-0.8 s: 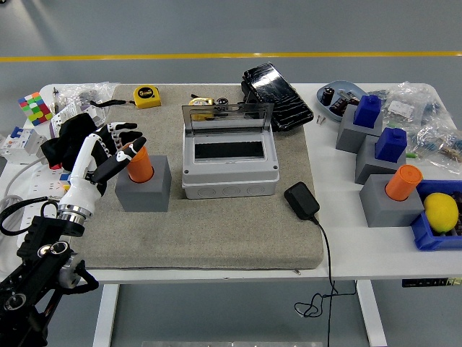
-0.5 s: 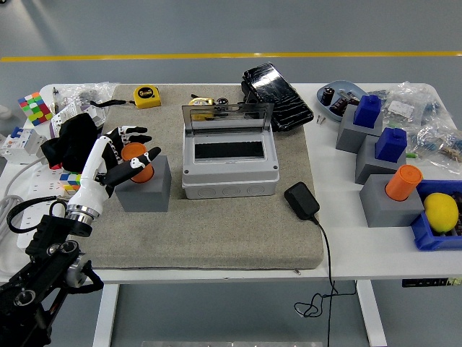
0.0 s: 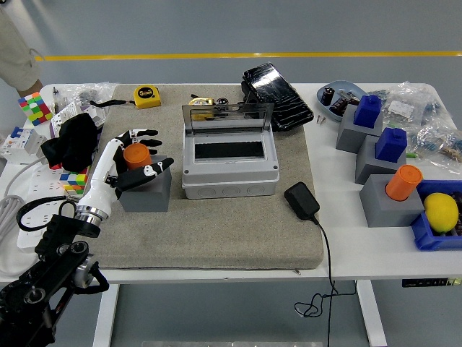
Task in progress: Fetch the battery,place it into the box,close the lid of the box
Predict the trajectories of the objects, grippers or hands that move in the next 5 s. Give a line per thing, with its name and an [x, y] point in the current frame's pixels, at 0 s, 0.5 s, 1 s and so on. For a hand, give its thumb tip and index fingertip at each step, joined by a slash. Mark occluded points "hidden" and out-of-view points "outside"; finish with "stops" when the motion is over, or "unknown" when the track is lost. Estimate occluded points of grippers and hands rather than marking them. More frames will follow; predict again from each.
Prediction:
orange cylindrical battery: [138, 163] [138, 163] [139, 161] [161, 147] [206, 138] [229, 141] [233, 145] [239, 155] [243, 155] [243, 155] [246, 158]
tinted transparent box lid: [227, 118] [227, 118] [227, 118] [227, 118] [227, 118] [227, 117] [227, 116] [227, 117] [227, 118] [228, 119] [231, 128]
white and black robot hand: [172, 160]/[157, 132] [167, 153]/[155, 143] [164, 145]/[154, 149] [188, 136]/[177, 138] [236, 140]/[225, 133] [254, 150]/[248, 132] [254, 158]/[255, 124] [265, 150]/[268, 101] [260, 130]/[257, 85] [247, 140]/[242, 100] [252, 156]/[247, 114]
human hand on the left: outside outside outside outside outside outside outside outside [151, 9]/[159, 18] [200, 65]/[213, 77] [217, 98]/[234, 107]

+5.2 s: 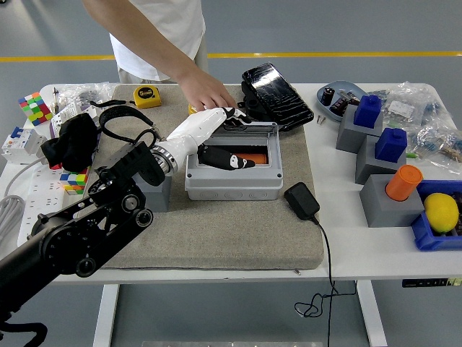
tinted transparent box lid: [233, 134] [234, 149] stops
white and black robot hand: [253, 164]/[250, 121] [255, 182]/[252, 141] [219, 112]/[206, 69] [70, 72]/[66, 58] [49, 94]/[46, 83] [59, 105]/[56, 94] [66, 111]/[63, 101] [69, 125]/[65, 115] [75, 143]/[69, 135] [86, 124]/[80, 116] [88, 95]/[84, 84]
human hand on the left: [219, 99]/[236, 107] [223, 107]/[237, 121] [144, 22]/[139, 35] outside outside outside outside outside outside outside outside
human hand on the right: outside outside [214, 3]/[219, 7] [108, 36]/[115, 45] outside outside outside outside outside outside outside

